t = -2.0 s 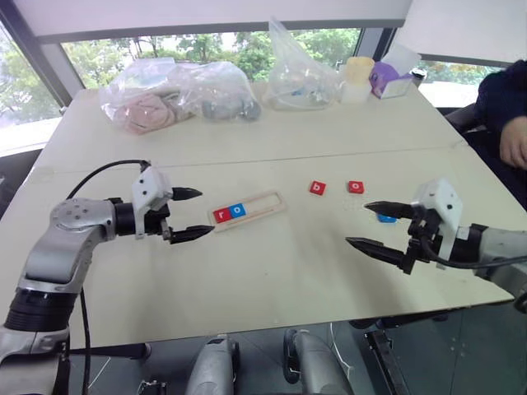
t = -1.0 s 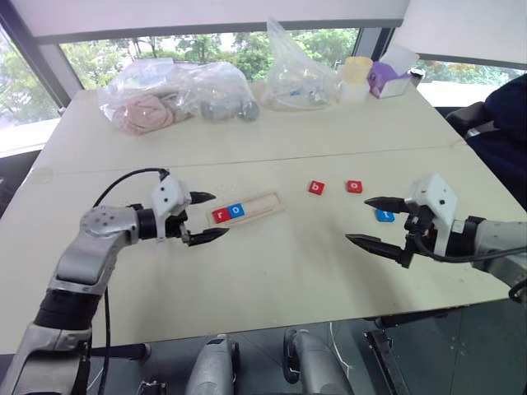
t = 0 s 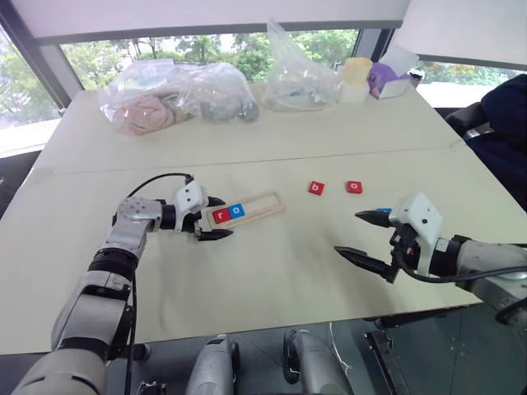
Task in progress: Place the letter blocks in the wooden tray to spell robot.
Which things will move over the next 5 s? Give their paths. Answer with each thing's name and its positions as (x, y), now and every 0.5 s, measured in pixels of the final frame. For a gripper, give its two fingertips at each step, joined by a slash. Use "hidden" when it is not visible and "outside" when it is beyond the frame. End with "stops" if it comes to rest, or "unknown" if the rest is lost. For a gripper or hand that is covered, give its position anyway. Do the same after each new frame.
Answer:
wooden tray: (246, 211) (252, 222) (257, 234) (272, 251) (277, 256) (275, 257) (273, 256) stops
red letter r block: (221, 215) (225, 225) (229, 236) (244, 250) (248, 255) (246, 256) (244, 256) stops
blue letter o block: (236, 211) (241, 222) (246, 233) (261, 249) (266, 254) (264, 254) (261, 253) stops
left gripper: (226, 202)/(234, 232) (230, 213)/(236, 242) (234, 224)/(239, 252) (249, 237)/(253, 268) (253, 238)/(257, 274) (250, 234)/(256, 269) (242, 214)/(254, 248) (237, 213)/(254, 245) (232, 216)/(250, 249) (230, 210)/(250, 240) (235, 207)/(256, 238)
right gripper: (354, 215)/(333, 247) (353, 213)/(332, 246) (351, 212)/(331, 245) (344, 211)/(324, 245) (341, 213)/(321, 248) (338, 205)/(316, 235) (338, 174)/(305, 188) (329, 178)/(295, 182) (325, 184)/(296, 183) (317, 185)/(299, 188) (328, 201)/(311, 204)

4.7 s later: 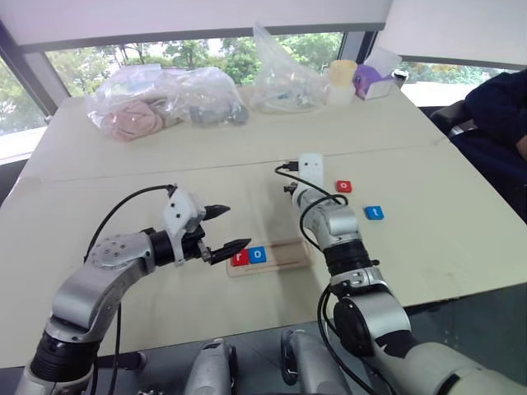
red letter b block: hidden hidden (351, 245) (351, 246) (351, 247) (350, 248) (349, 247) (320, 238) (284, 249) (277, 251) (278, 251)
left gripper: (231, 208)/(252, 239) (238, 206)/(258, 237) (245, 203)/(265, 234) (237, 208)/(255, 240) (223, 215)/(239, 248) (213, 221)/(228, 255) (212, 222)/(228, 257) (214, 222)/(229, 256) (216, 225)/(232, 261) (219, 234)/(234, 272) (221, 240)/(235, 279)
right gripper: (315, 185)/(300, 188) (336, 211)/(318, 214) (357, 237)/(337, 240) (358, 241)/(343, 254) (352, 239)/(346, 267) (347, 237)/(347, 273) (345, 236)/(343, 262) (317, 228)/(318, 248) (280, 240)/(282, 259) (274, 242)/(276, 261) (273, 239)/(276, 262)

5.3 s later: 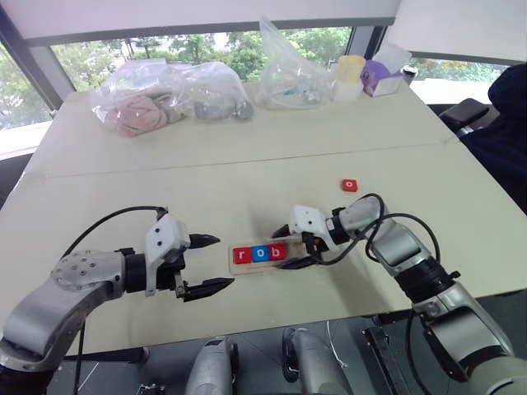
red letter o block: (349, 185) hidden (347, 185) (344, 185) (347, 199) (351, 236) (353, 248) (357, 251) (361, 253) (361, 253) (335, 251)
blue letter t block: hidden (381, 213) hidden hidden hidden (368, 209) (371, 209) (375, 211) (381, 213) (381, 213) hidden
left gripper: (221, 240)/(235, 279) (223, 238)/(238, 277) (228, 233)/(241, 271) (230, 232)/(244, 269) (233, 232)/(247, 270) (239, 235)/(251, 273) (238, 228)/(250, 266) (238, 221)/(249, 259) (236, 216)/(249, 254) (233, 216)/(247, 252) (234, 219)/(247, 256)
right gripper: (271, 237)/(275, 267) (299, 173)/(287, 204) (346, 182)/(318, 195) (360, 182)/(331, 185) (357, 196)/(338, 200) (361, 233)/(341, 238) (367, 239)/(335, 250) (364, 206)/(351, 242) (352, 230)/(357, 266) (354, 236)/(361, 268) (332, 240)/(337, 261)

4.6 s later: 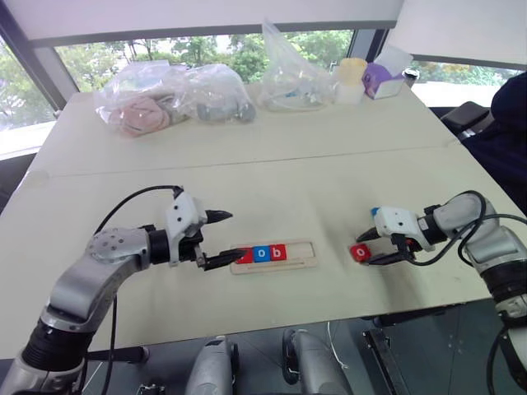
red letter o block: (360, 253) (329, 250) (298, 248) (293, 249) (295, 252) stops
blue letter t block: (381, 213) hidden hidden hidden hidden (382, 214) (378, 212) (379, 212) (374, 221) (364, 239) (357, 254)
left gripper: (233, 215)/(246, 251) (234, 220)/(247, 257) (235, 225)/(248, 264) (234, 224)/(248, 264) (235, 222)/(249, 261) (236, 221)/(249, 259) (240, 221)/(252, 260) (244, 219)/(254, 258) (243, 218)/(254, 258) (244, 222)/(254, 262) (244, 225)/(253, 265)
right gripper: (356, 240)/(362, 263) (326, 240)/(331, 260) (297, 239)/(299, 258) (292, 230)/(294, 252) (293, 214)/(293, 243) (294, 199)/(292, 234) (379, 190)/(354, 206) (391, 204)/(368, 214) (384, 216)/(364, 220) (372, 226)/(348, 238) (364, 236)/(340, 256)

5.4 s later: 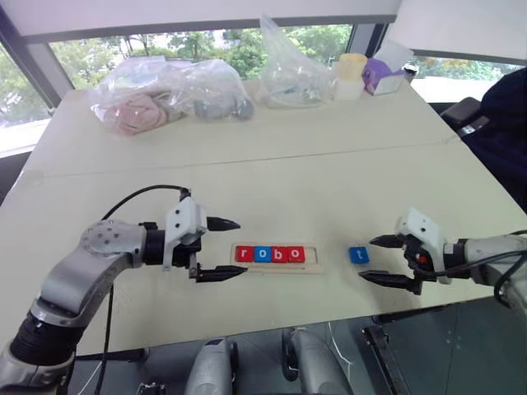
blue letter t block: (358, 255) (357, 254) (357, 254) (348, 253) (314, 250) (313, 252) (315, 253) (312, 253) (310, 253) (307, 253) (305, 253)
right gripper: (369, 242)/(358, 274) (365, 236)/(359, 270) (354, 235)/(352, 269) (347, 244)/(347, 263) (313, 241)/(313, 260) (312, 243)/(312, 262) (314, 244)/(314, 263) (310, 244)/(310, 263) (308, 244)/(309, 263) (305, 242)/(307, 266) (301, 241)/(304, 268)

